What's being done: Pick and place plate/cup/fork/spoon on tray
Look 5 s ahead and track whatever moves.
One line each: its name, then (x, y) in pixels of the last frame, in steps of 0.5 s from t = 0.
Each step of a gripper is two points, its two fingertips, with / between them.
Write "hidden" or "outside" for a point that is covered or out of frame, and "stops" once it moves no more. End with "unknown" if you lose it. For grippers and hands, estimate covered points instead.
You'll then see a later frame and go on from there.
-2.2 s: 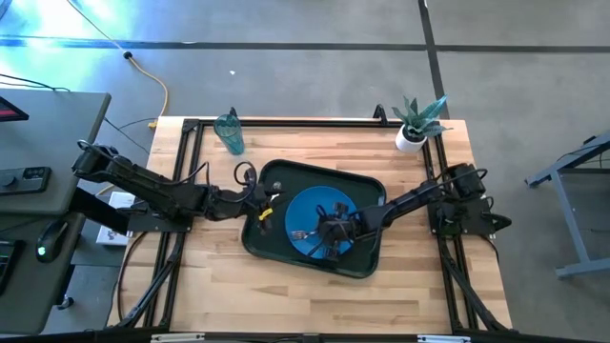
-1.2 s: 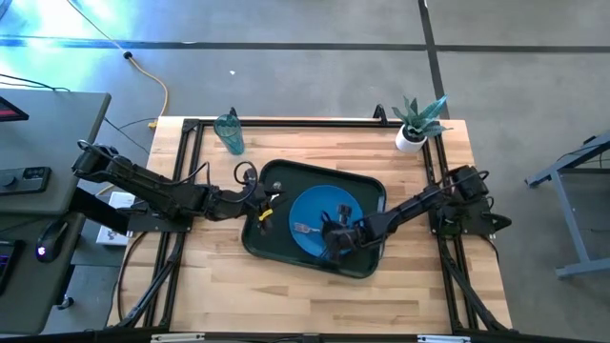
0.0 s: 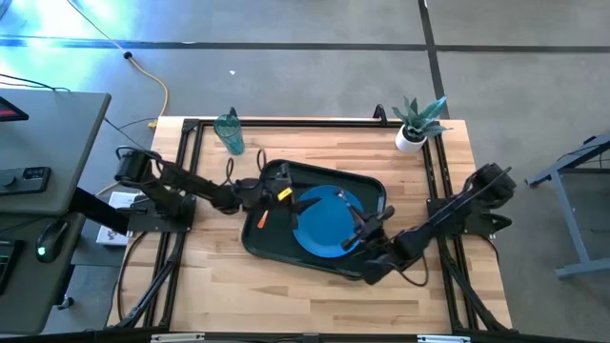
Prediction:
fork with orange handle: (352, 207) (337, 206) (337, 207) (293, 195) (281, 201) (280, 204) (281, 206) stops
robot's left gripper: (319, 185)/(322, 198) (329, 189)/(331, 198) (329, 192)/(329, 192) (297, 182)/(297, 182) (291, 185)/(291, 185) (288, 180)/(289, 182) (284, 187)/(285, 190) (272, 170)/(273, 173) (238, 153)/(240, 157) (251, 157)/(253, 161) (248, 163)/(250, 167)
robot's right gripper: (349, 206)/(349, 206) (335, 205)/(335, 205) (335, 207)/(335, 207) (327, 216)/(332, 210) (321, 212)/(326, 207) (323, 219)/(328, 213) (324, 221)/(329, 216) (330, 223)/(335, 218) (327, 222)/(332, 217) (322, 223)/(327, 217) (322, 222)/(327, 217)

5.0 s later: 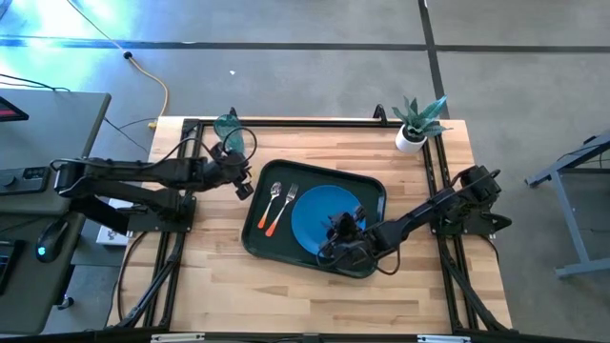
translucent teal cup: (230, 134) (230, 134) (230, 134) (230, 134) hidden hidden hidden (261, 171) (271, 195) (279, 216) (287, 216)
robot's left gripper: (248, 163)/(250, 167) (246, 149)/(251, 156) (233, 141)/(240, 150) (225, 135)/(233, 143) (231, 129)/(236, 136) (236, 133)/(240, 139) (236, 141)/(236, 141) (250, 159)/(250, 160) (255, 208)/(255, 208) (260, 228)/(260, 228) (274, 229)/(273, 230)
robot's right gripper: (322, 222)/(327, 217) (321, 222)/(326, 217) (315, 218)/(320, 213) (296, 212)/(300, 206) (298, 212)/(303, 206) (300, 214)/(304, 208) (299, 214)/(303, 208) (299, 212)/(303, 205) (304, 221)/(306, 212) (308, 234)/(310, 221) (297, 231)/(302, 205)

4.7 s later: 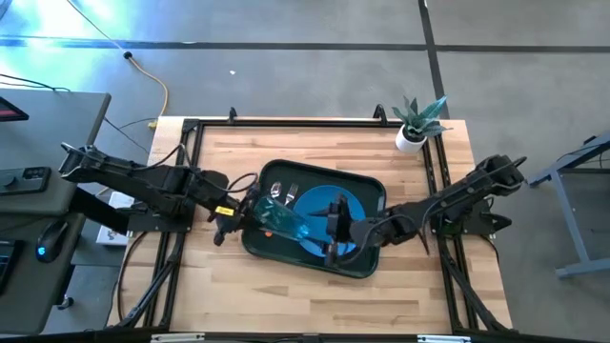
translucent teal cup: (280, 219) (291, 214) (295, 215) (298, 216) (320, 215) (347, 218) (346, 219) (341, 218) stops
robot's left gripper: (265, 229)/(264, 230) (277, 228)/(277, 228) (282, 230)/(282, 231) (284, 230)/(284, 230) (288, 209)/(284, 222) (286, 207)/(285, 221) (302, 219)/(299, 234) (315, 220)/(312, 235) (336, 230)/(333, 245) (325, 221)/(324, 237) (324, 215)/(325, 230)
robot's right gripper: (304, 236)/(308, 215) (296, 228)/(301, 203) (291, 232)/(295, 208) (292, 230)/(296, 207) (304, 229)/(312, 206) (339, 227)/(346, 204) (330, 235)/(334, 211) (330, 233)/(335, 209) (328, 228)/(334, 206) (330, 229)/(336, 207) (329, 235)/(333, 212)

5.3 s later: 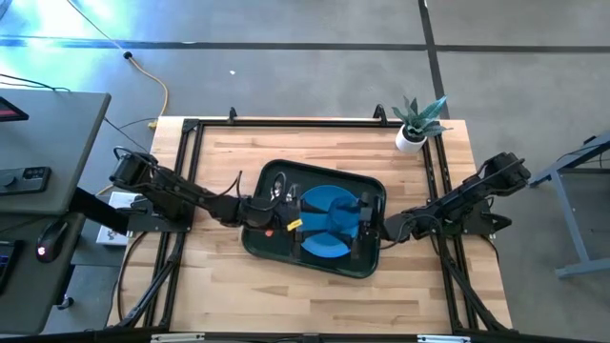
translucent teal cup: (344, 216) (364, 201) (384, 186) (376, 187) stops
robot's left gripper: (328, 213)/(328, 229) (318, 210)/(319, 225) (293, 195)/(297, 209) (283, 193)/(288, 207) (282, 196)/(286, 209) stops
robot's right gripper: (327, 230)/(332, 208) (339, 204)/(353, 187) (366, 189)/(382, 180) (359, 191)/(376, 181) (354, 196)/(372, 184) (360, 195)/(378, 183) (363, 200)/(379, 188) (369, 201)/(385, 192) (371, 209)/(386, 200) (373, 213)/(384, 206) (378, 203)/(382, 202)

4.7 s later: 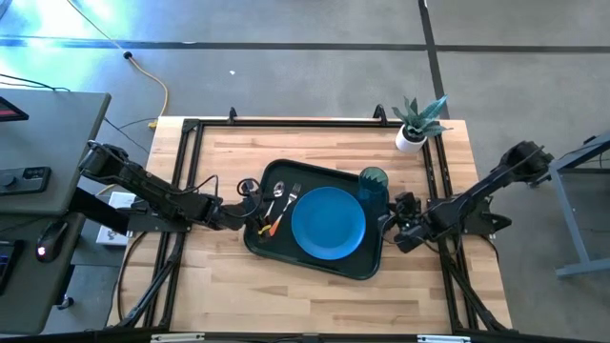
fork with orange handle: (285, 210) (284, 210) (283, 210) (275, 212) (268, 214) stops
translucent teal cup: (373, 188) (372, 188) (371, 188) (361, 185) (353, 182) stops
round blue plate: (329, 223) (328, 223) (327, 223) (320, 223) (314, 223) stops
dark green tray: (316, 219) (316, 219) (314, 219) (307, 220) (300, 221) stops
spoon with orange handle: (273, 204) (272, 204) (271, 204) (263, 207) (255, 211) stops
robot's left gripper: (279, 199)/(284, 212) (277, 200)/(282, 212) (277, 199)/(282, 211) (277, 199)/(282, 211) (277, 191)/(282, 204) (276, 172)/(280, 184) (262, 140)/(262, 141) (241, 145)/(241, 145) (237, 153)/(237, 153) (232, 155)/(232, 155) (233, 159)/(233, 159)
robot's right gripper: (375, 209)/(383, 205) (382, 201)/(382, 201) (384, 203)/(384, 203) (382, 198)/(382, 198) (369, 189)/(369, 189) (378, 181)/(378, 181) (380, 185)/(380, 185) (406, 171)/(406, 171) (401, 177)/(401, 177) (390, 186)/(390, 186) (388, 193)/(388, 193)

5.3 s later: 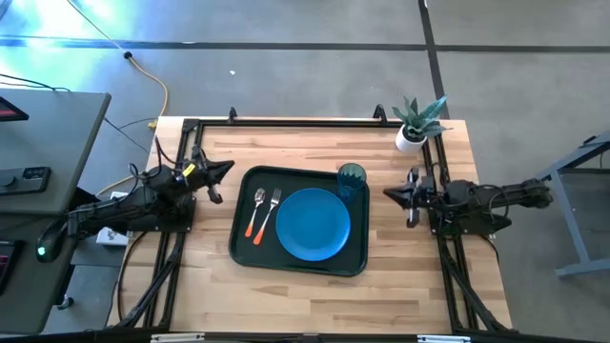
robot's left gripper: (234, 163)/(234, 163) (238, 170)/(238, 170) (243, 177)/(243, 177) (243, 182)/(243, 182) (234, 163)/(234, 163) (224, 157)/(224, 157) (233, 163)/(233, 163) stops

